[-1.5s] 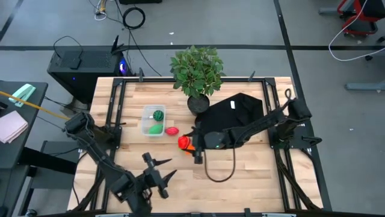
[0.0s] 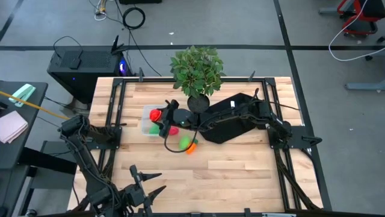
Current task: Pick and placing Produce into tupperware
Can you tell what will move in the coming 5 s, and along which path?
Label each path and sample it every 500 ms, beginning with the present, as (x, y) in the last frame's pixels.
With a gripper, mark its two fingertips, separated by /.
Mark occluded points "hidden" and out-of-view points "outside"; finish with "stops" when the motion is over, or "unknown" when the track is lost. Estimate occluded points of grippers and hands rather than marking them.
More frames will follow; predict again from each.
red toy tomato: (156, 115) (153, 117) (150, 119) (151, 118) (153, 119) (152, 121) stops
robot's right gripper: (152, 121)/(156, 110) (151, 123)/(155, 113) (146, 125)/(150, 115) (148, 122)/(153, 113) (151, 123)/(155, 114) (150, 125)/(155, 114) (149, 128)/(153, 115) (173, 142)/(172, 129) (172, 135)/(172, 123) stops

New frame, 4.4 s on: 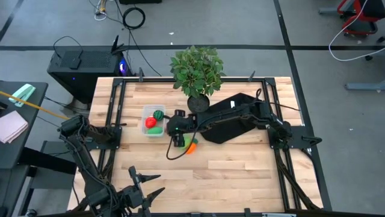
pink toy fruit: hidden hidden (172, 131) (172, 131) hidden hidden hidden (164, 129) (161, 127) (158, 123) (156, 123)
robot's right gripper: (170, 136)/(171, 124) (169, 136)/(169, 124) (169, 137)/(170, 126) (169, 137)/(170, 126) (170, 136)/(171, 127) (170, 135)/(171, 127) (175, 135)/(175, 127) (171, 134)/(171, 125) (159, 131)/(160, 122) (153, 128)/(154, 119) (152, 126)/(154, 118)

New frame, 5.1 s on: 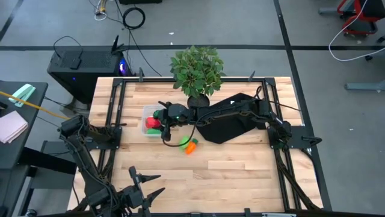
light green toy lime: (184, 143) (184, 143) (184, 143) hidden hidden hidden (184, 143) (184, 143) (184, 143) (183, 143) (178, 136)
robot's left gripper: (161, 176)/(165, 188) (161, 176)/(165, 188) (161, 176)/(165, 188) (161, 176)/(165, 188) (161, 177)/(165, 190) (168, 170)/(172, 182) (175, 164)/(178, 175) stops
robot's right gripper: (152, 127)/(154, 119) (154, 129)/(155, 121) (153, 128)/(155, 120) (154, 130)/(155, 120) (183, 156)/(180, 147) (199, 155)/(198, 145) (194, 148)/(192, 137) (195, 150)/(191, 140) (195, 150)/(190, 139) (194, 150)/(191, 142) (193, 148)/(191, 142)

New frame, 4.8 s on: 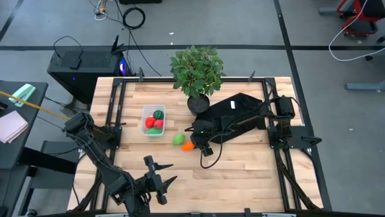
orange toy carrot: (189, 146) (179, 145) (160, 130) (152, 123) (151, 120) (151, 124) (152, 125) (152, 125) (152, 125) (152, 125) hidden
robot's left gripper: (173, 165)/(177, 176) (173, 165)/(177, 177) (171, 171)/(174, 182) (171, 173)/(174, 185) (171, 173)/(174, 185) (170, 173)/(173, 185) (170, 173)/(173, 185) (181, 150)/(186, 159) (183, 131)/(189, 141) (178, 127)/(185, 137) (175, 129)/(181, 139)
robot's right gripper: (193, 148)/(191, 142) (182, 148)/(180, 141) (164, 134)/(162, 127) (153, 126)/(152, 120) (155, 121)/(154, 112) (163, 132)/(161, 123) (189, 160)/(184, 151) (210, 169)/(208, 159) (217, 168)/(215, 157) stops

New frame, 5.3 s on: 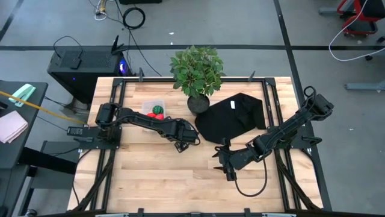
robot's left gripper: (173, 129)/(180, 140) (173, 130)/(178, 142) (174, 132)/(177, 142) (180, 133)/(184, 142) (165, 121)/(169, 131) (142, 107)/(150, 114) (149, 105)/(156, 112) (150, 102)/(155, 109) (151, 101)/(156, 110) (178, 124)/(180, 134) (180, 137)/(179, 146)

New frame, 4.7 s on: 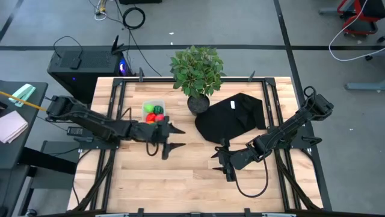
robot's left gripper: (186, 133)/(186, 143) (179, 138)/(178, 147) (168, 130)/(168, 136) (154, 128)/(153, 133) (148, 133)/(147, 136) (144, 135)/(144, 135) stops
robot's right gripper: (213, 169)/(211, 158) (212, 168)/(211, 157) (212, 168)/(210, 157) (211, 166)/(210, 155) (210, 165)/(210, 154) (210, 164)/(210, 154) (208, 154)/(208, 147) (224, 132)/(224, 132) (241, 124)/(241, 124) (245, 119)/(245, 119) (251, 118)/(251, 118)

